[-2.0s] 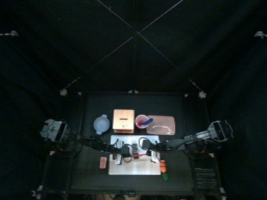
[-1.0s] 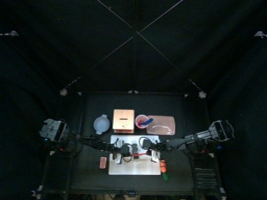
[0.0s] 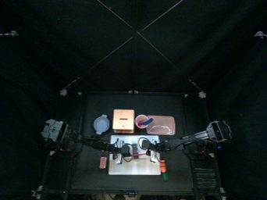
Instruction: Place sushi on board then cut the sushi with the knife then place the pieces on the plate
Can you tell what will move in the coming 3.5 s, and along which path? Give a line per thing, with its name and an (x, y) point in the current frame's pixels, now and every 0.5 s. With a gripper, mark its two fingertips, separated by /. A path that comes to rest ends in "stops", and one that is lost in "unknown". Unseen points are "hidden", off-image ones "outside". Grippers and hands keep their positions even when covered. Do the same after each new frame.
red plastic knife: (140, 154) (140, 156) (139, 157) (139, 157) (140, 157) (142, 153) (145, 150) (151, 151)
robot's left gripper: (131, 156)/(130, 159) (130, 157)/(130, 160) (129, 158)/(129, 162) (129, 158)/(129, 162) (130, 158)/(129, 162) (132, 151)/(131, 156) (133, 148)/(132, 156) (132, 144)/(130, 152)
robot's right gripper: (145, 154)/(146, 151) (145, 155)/(146, 153) (145, 158)/(146, 155) (145, 158)/(145, 155) (145, 157)/(145, 154) (147, 153)/(148, 150) (151, 151)/(152, 148) (158, 151)/(159, 148)

